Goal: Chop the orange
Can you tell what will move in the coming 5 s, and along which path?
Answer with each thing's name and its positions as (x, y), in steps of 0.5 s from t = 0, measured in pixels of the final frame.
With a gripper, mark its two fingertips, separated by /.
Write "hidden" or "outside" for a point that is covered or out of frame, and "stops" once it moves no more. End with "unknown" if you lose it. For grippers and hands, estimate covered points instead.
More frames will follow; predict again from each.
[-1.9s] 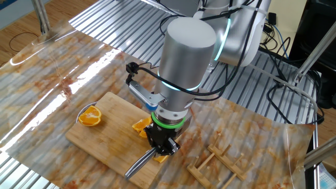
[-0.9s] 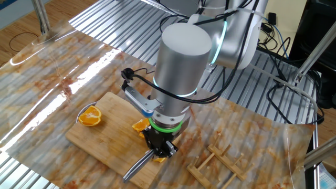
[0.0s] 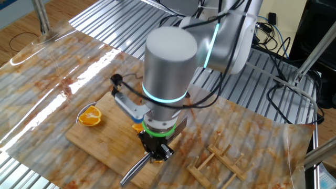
steel kitchen knife: (155, 150) (156, 148) (157, 147) (159, 145) (159, 145) (158, 144) (158, 143) (159, 143) stops
orange wedge: (156, 155) (157, 154) (158, 153) (159, 152) stops
gripper: (153, 158)/(153, 158) (155, 156)/(154, 156) (156, 154)/(156, 153) (157, 154)/(157, 153) (156, 153)/(156, 153) (155, 152)/(155, 151) (156, 154)/(156, 153) (155, 152)/(155, 152) (155, 153)/(155, 153) (157, 148)/(157, 148) (159, 152)/(159, 152)

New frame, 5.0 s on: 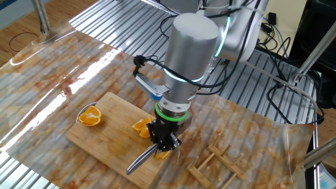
steel kitchen knife: (161, 143) (160, 142) (159, 143) (155, 141) (150, 139) (145, 138) (139, 136) (129, 136) (121, 138) (111, 136) (109, 136)
gripper: (159, 152)/(159, 152) (157, 150)/(157, 150) (156, 151)/(156, 151) (153, 149)/(153, 149) (150, 146)/(150, 146) (144, 145)/(143, 145) (136, 145)/(136, 145) (128, 145)/(127, 145) (116, 146)/(116, 145) (109, 145)/(108, 145) (113, 146)/(113, 145)

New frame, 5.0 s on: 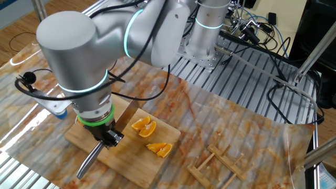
steel kitchen knife: (109, 136) (130, 137) (153, 140) (165, 142) stops
gripper: (111, 145)/(111, 145) (129, 146)/(129, 145) (151, 149)/(151, 148) (164, 151)/(164, 150) stops

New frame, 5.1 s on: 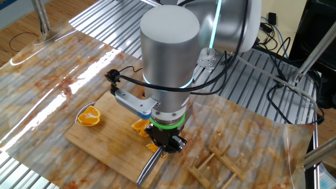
steel kitchen knife: (166, 142) (172, 142) (182, 141) (192, 142) (197, 145) (202, 147) (206, 152) (209, 157) stops
gripper: (166, 152)/(166, 152) (172, 152)/(172, 152) (183, 151)/(183, 150) (196, 152)/(196, 152) (203, 155)/(202, 155) (200, 153)/(200, 152) (205, 161)/(204, 161) (206, 168)/(206, 167) stops

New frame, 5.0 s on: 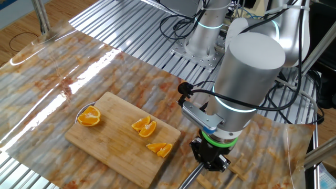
gripper: (204, 168)/(204, 168) (205, 168)/(205, 168) (206, 168)/(205, 168) (207, 170)/(204, 167) (208, 169)/(205, 166) (208, 171)/(205, 168) (208, 172)/(205, 169) (209, 169)/(208, 168) (210, 169)/(207, 167) (214, 167)/(209, 162) (209, 163)/(206, 160)

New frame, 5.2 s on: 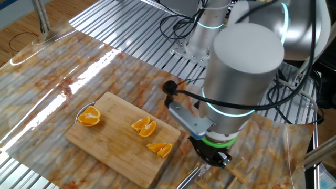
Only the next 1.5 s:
gripper: (205, 160)/(205, 160) (193, 162)/(193, 162) (173, 163)/(173, 163) (158, 160)/(158, 160)

